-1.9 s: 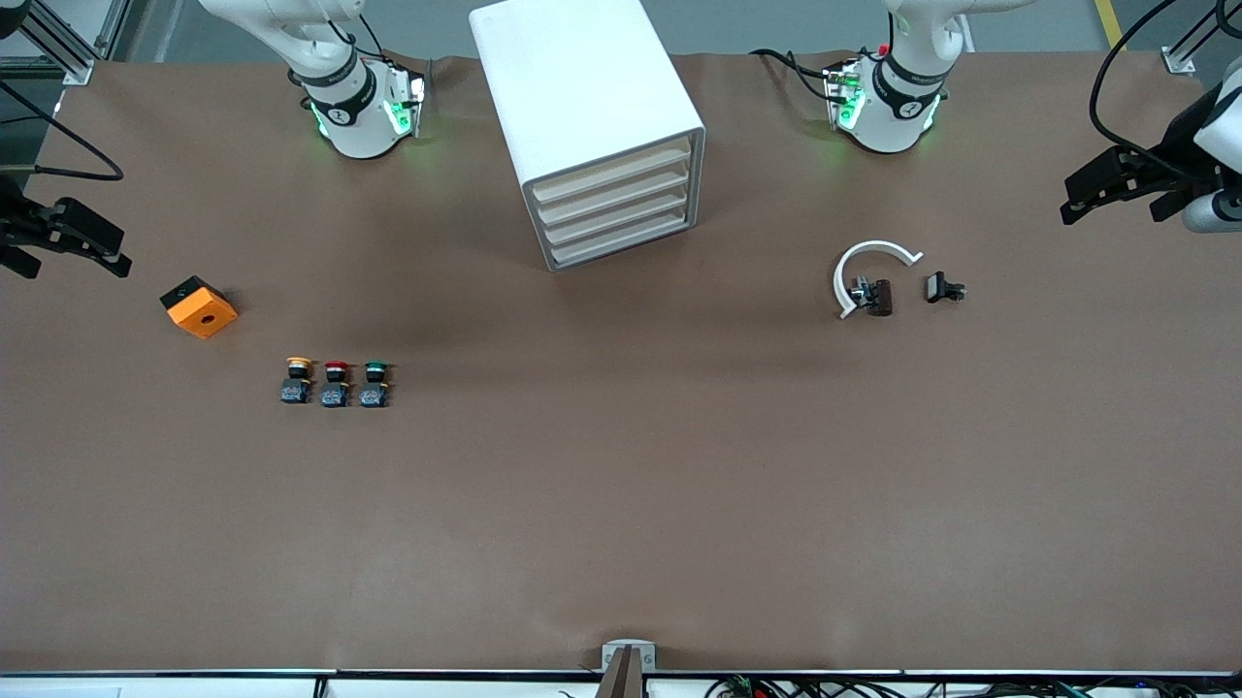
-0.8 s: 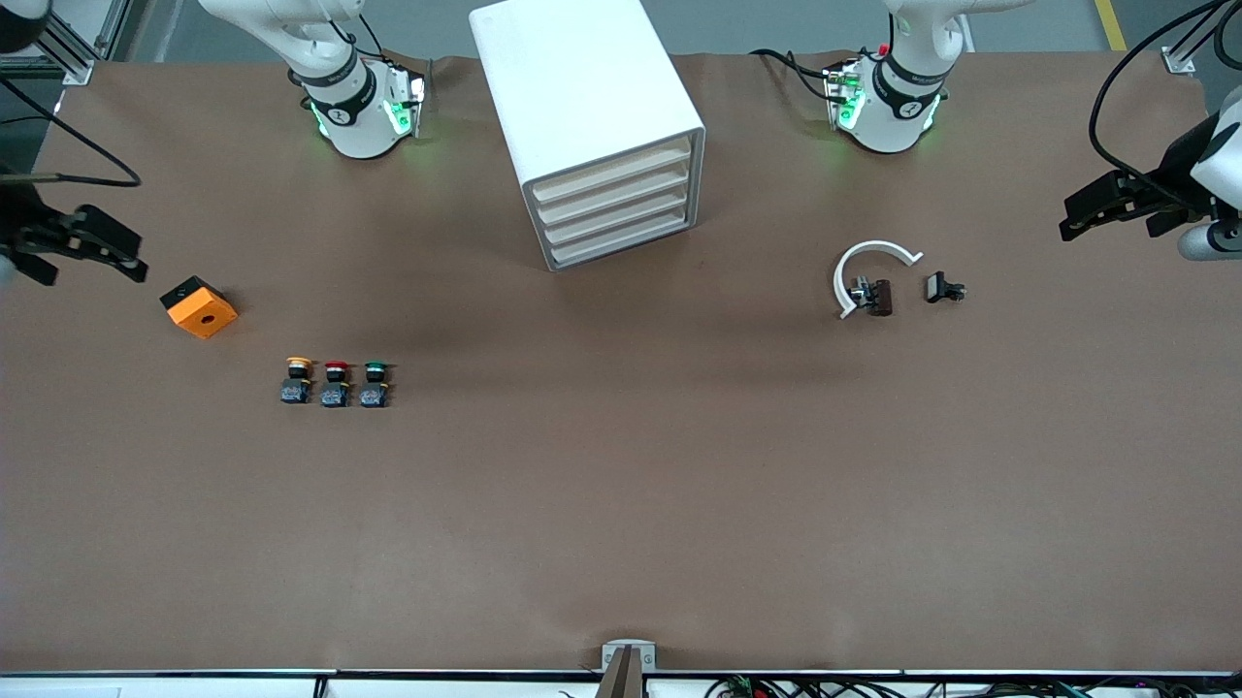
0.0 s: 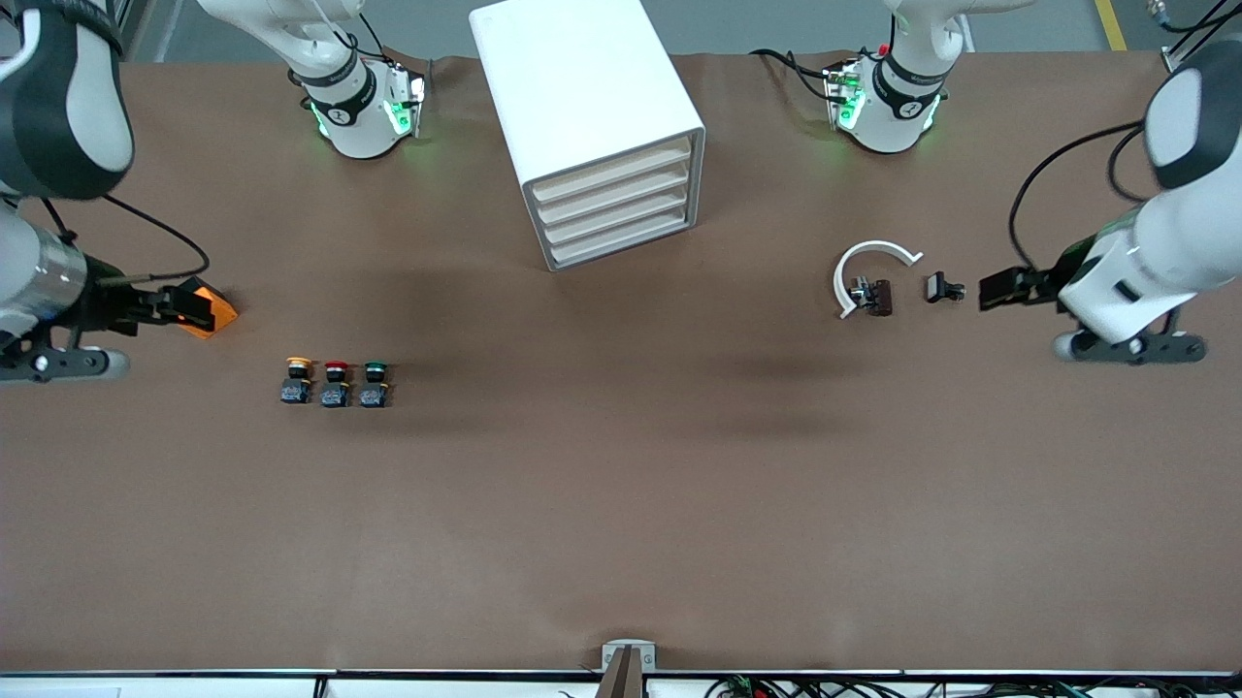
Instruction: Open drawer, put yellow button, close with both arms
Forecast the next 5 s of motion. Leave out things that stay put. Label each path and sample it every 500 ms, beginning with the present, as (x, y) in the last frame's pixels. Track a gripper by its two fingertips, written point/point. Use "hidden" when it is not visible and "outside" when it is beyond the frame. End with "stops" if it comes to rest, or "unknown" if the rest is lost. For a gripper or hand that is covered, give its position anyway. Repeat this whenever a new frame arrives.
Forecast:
yellow push button: (297, 380) (297, 380) (297, 380) (297, 380) (297, 380) (297, 380) (292, 380) (291, 382) (283, 375) (293, 349) (314, 315)
robot's left gripper: (982, 305)/(1053, 307) (879, 350)/(938, 336) (782, 337)/(831, 301) (700, 333)/(726, 280) (676, 313)/(686, 256) (673, 272)/(676, 214) (649, 236)/(657, 183) (644, 245)/(649, 200) (636, 236)/(638, 199) (623, 215)/(624, 185) (618, 201)/(618, 175)
robot's right gripper: (138, 329)/(210, 325) (182, 381)/(243, 380) (210, 406)/(266, 406) (234, 404)/(286, 405) (252, 392)/(301, 392) (266, 387)/(304, 388) (275, 389)/(304, 389) (280, 391)/(301, 391) (275, 388)/(296, 388) (264, 371)/(287, 369) (274, 346)/(299, 347)

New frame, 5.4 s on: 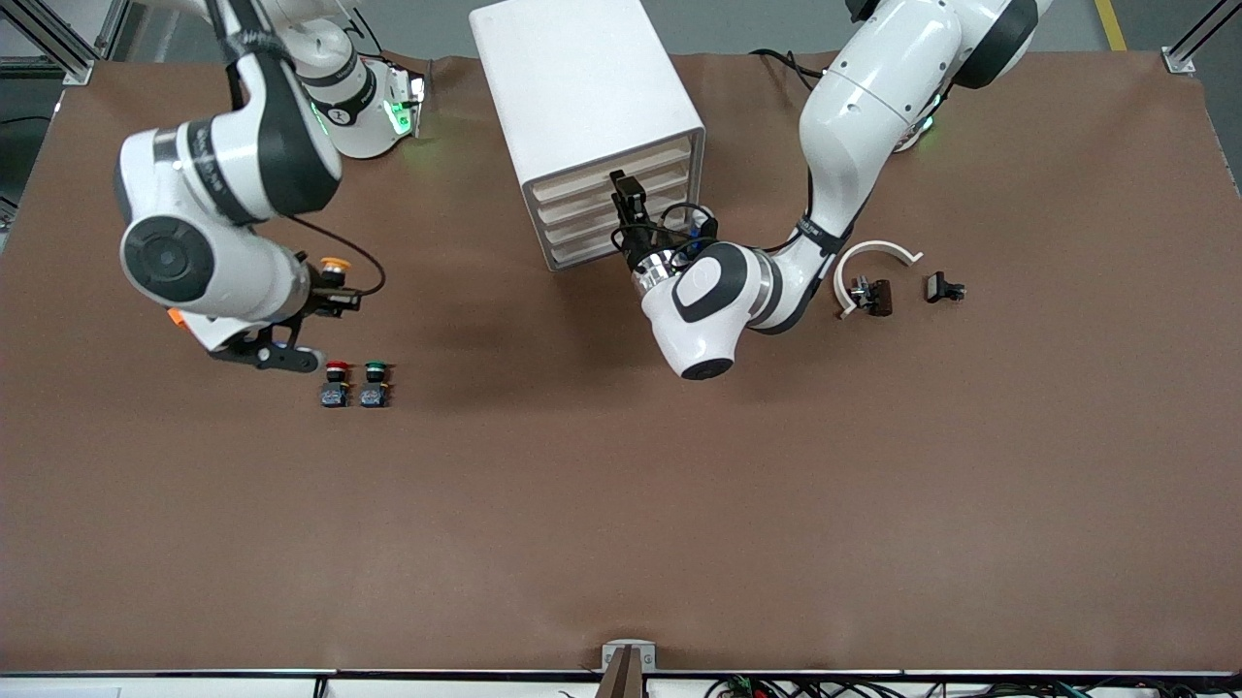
yellow push button: (332, 285) (442, 232) (525, 215) (585, 213) (606, 212) (616, 205) (627, 198) (634, 205) stops
white cabinet drawer: (600, 134) (600, 134) (606, 149) (616, 171) (623, 187) stops
robot's left gripper: (615, 192)/(614, 172) (614, 180)/(614, 174) (621, 190)/(620, 184) (636, 220)/(635, 214) (643, 236)/(642, 230) (650, 252)/(648, 240) (675, 307)/(670, 263) (730, 348)/(736, 293) (767, 357)/(790, 300) (758, 339)/(804, 294) (721, 309)/(773, 280)
robot's right gripper: (317, 298)/(344, 302) (421, 239)/(447, 251) (516, 212)/(538, 229) (571, 216)/(589, 236) (587, 211)/(602, 232) (598, 205)/(614, 226) (611, 190)/(628, 210) (618, 201)/(634, 219) (619, 203)/(636, 226) (606, 178)/(640, 225) (565, 162)/(601, 214)

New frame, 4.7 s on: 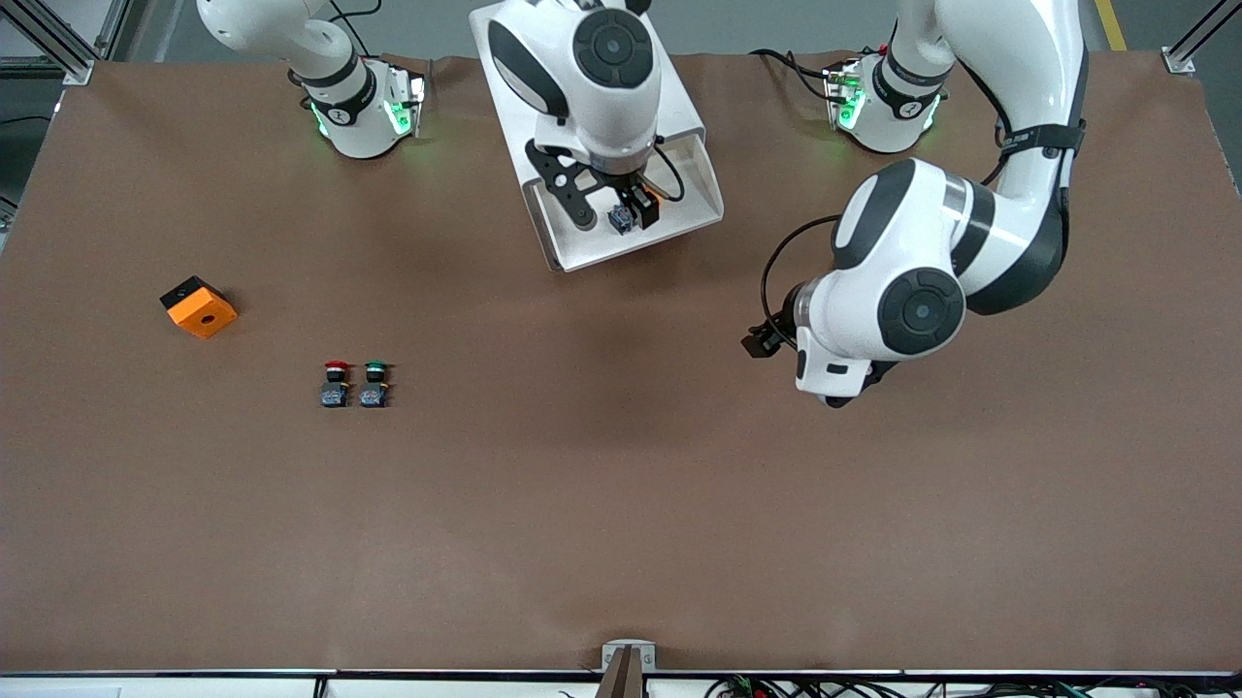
yellow push button: (633, 209) (633, 209) (633, 209) (631, 207) (623, 195) (613, 179) (609, 169) hidden hidden (609, 159) (609, 159)
white cabinet drawer: (627, 196) (627, 196) (627, 196) (626, 193) (619, 180) (611, 161) (604, 146) (600, 136) stops
robot's left gripper: (754, 333)/(804, 294) (707, 293)/(759, 267) (671, 266)/(725, 247) (655, 251)/(709, 235) (640, 231)/(695, 218) (631, 214)/(685, 204) (621, 200)/(675, 191) (607, 195)/(660, 187) (602, 193)/(655, 185) (648, 263)/(701, 246) (798, 353)/(852, 325)
robot's right gripper: (600, 168)/(635, 216) (533, 165)/(573, 217) (366, 176)/(425, 215) (233, 221)/(303, 241) (134, 241)/(205, 249) (81, 237)/(154, 243) (58, 237)/(134, 240) stops

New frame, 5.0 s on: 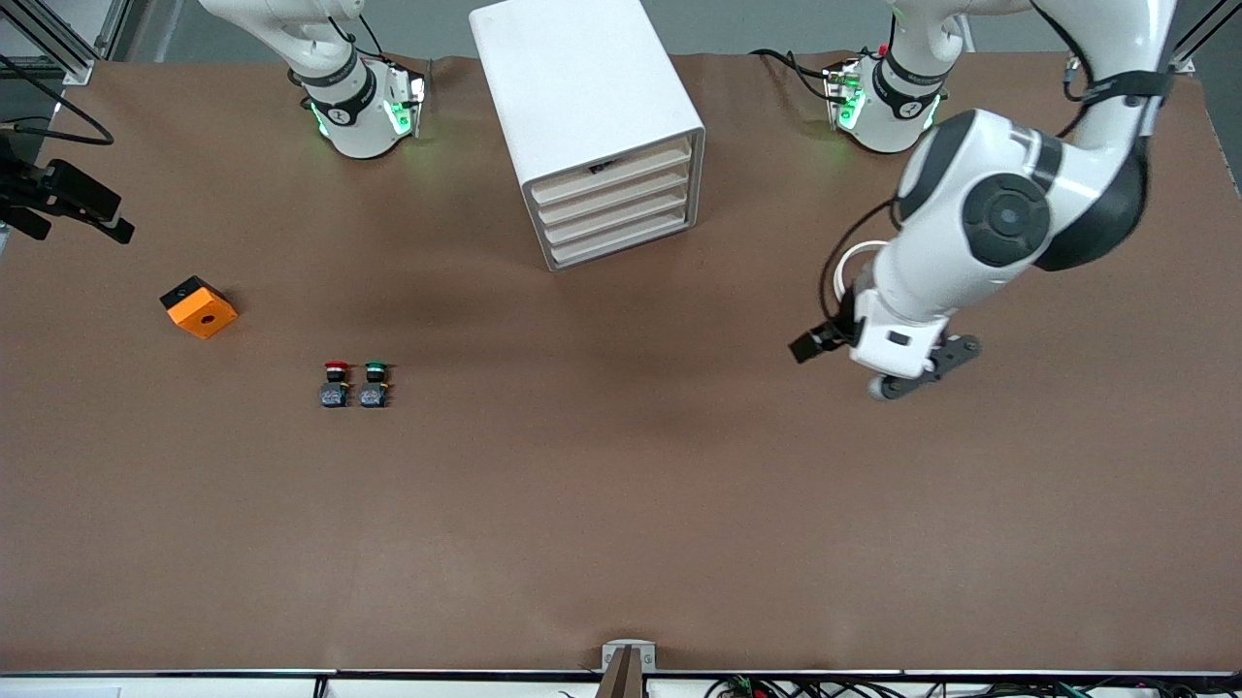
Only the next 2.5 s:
robot's left gripper: (802, 354)/(857, 326) (954, 373)/(1015, 346) (1059, 295)/(1136, 277) (1056, 230)/(1136, 214) (1062, 237)/(1141, 222) (1059, 241)/(1138, 225)

